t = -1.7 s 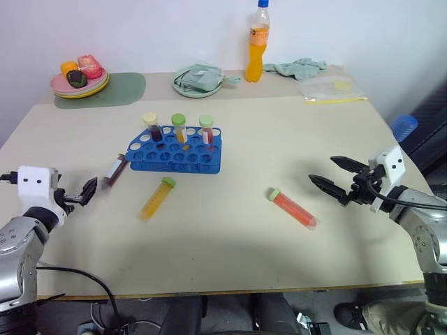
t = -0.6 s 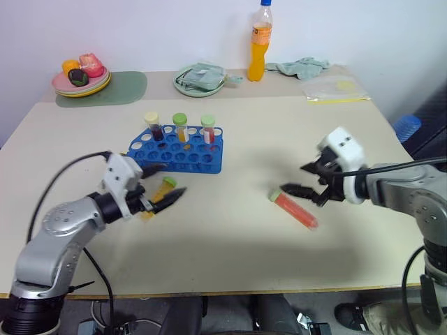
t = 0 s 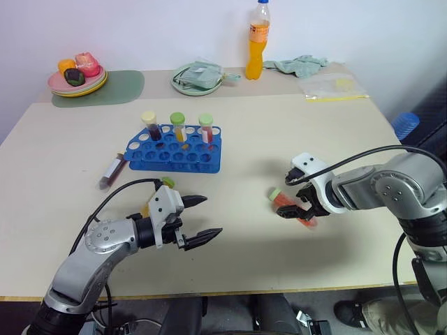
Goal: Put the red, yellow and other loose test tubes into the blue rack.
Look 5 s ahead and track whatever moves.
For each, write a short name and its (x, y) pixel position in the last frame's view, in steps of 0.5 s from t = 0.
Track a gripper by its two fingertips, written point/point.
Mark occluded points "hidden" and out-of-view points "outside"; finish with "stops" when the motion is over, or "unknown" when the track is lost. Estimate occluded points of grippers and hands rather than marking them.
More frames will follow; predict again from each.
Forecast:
red test tube with green cap: (293, 209) (248, 170) (198, 135) (195, 136) (193, 137) (194, 141) (195, 146) (196, 152) (193, 151) (194, 151) (199, 151)
yellow test tube with green cap: (156, 199) (155, 199) (154, 200) (152, 200) (150, 201) (150, 201) (150, 201) (149, 201) (147, 202) (144, 189) (149, 160)
left gripper: (207, 198)/(223, 228) (174, 182)/(194, 201) (137, 163)/(163, 174) (129, 164)/(156, 175) (122, 165)/(150, 177) (129, 162)/(159, 174) (133, 163)/(162, 175) (127, 175)/(155, 188) (134, 191)/(156, 201) (138, 179)/(154, 186) (143, 149)/(159, 152)
right gripper: (276, 212)/(295, 195) (236, 171)/(252, 159) (189, 132)/(203, 124) (186, 133)/(200, 126) (184, 133)/(197, 128) (186, 137)/(198, 132) (187, 137)/(203, 130) (191, 134)/(217, 114) (221, 193)/(233, 160) (218, 200)/(230, 166) (217, 202)/(230, 170)

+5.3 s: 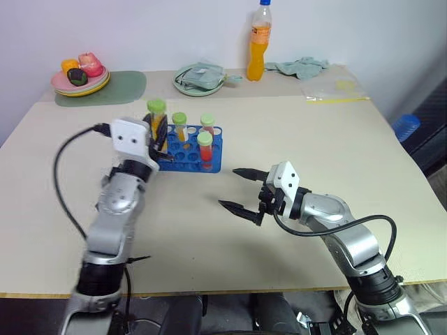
red test tube with green cap: (206, 151) (203, 151) (201, 151) (200, 151) (198, 151) (196, 151) (195, 151) (197, 150) stops
yellow test tube with green cap: (159, 128) (171, 133) (171, 141) (170, 149) (169, 149) (167, 150) (166, 150) (168, 149) (169, 148) stops
dark brown test tube with cream cap: (115, 171) (112, 172) (110, 172) (109, 173) (107, 174) (105, 175) (102, 175) (71, 114) (95, 113) (124, 126) (142, 135)
left gripper: (149, 114)/(166, 114) (161, 122)/(175, 123) (155, 118)/(178, 121) (149, 114)/(182, 119) (125, 126)/(153, 131) (111, 148)/(133, 155) (99, 167)/(112, 173) (63, 108)/(79, 112) (86, 106)/(103, 109) (117, 118)/(130, 121) (136, 125)/(147, 129)
right gripper: (218, 200)/(232, 170) (220, 200)/(235, 170) (220, 199)/(235, 170) (219, 198)/(235, 170) (220, 203)/(234, 173) (220, 209)/(233, 177) (221, 214)/(232, 181) (222, 216)/(234, 184) (221, 210)/(234, 178) (218, 202)/(233, 172) (217, 197)/(232, 168)

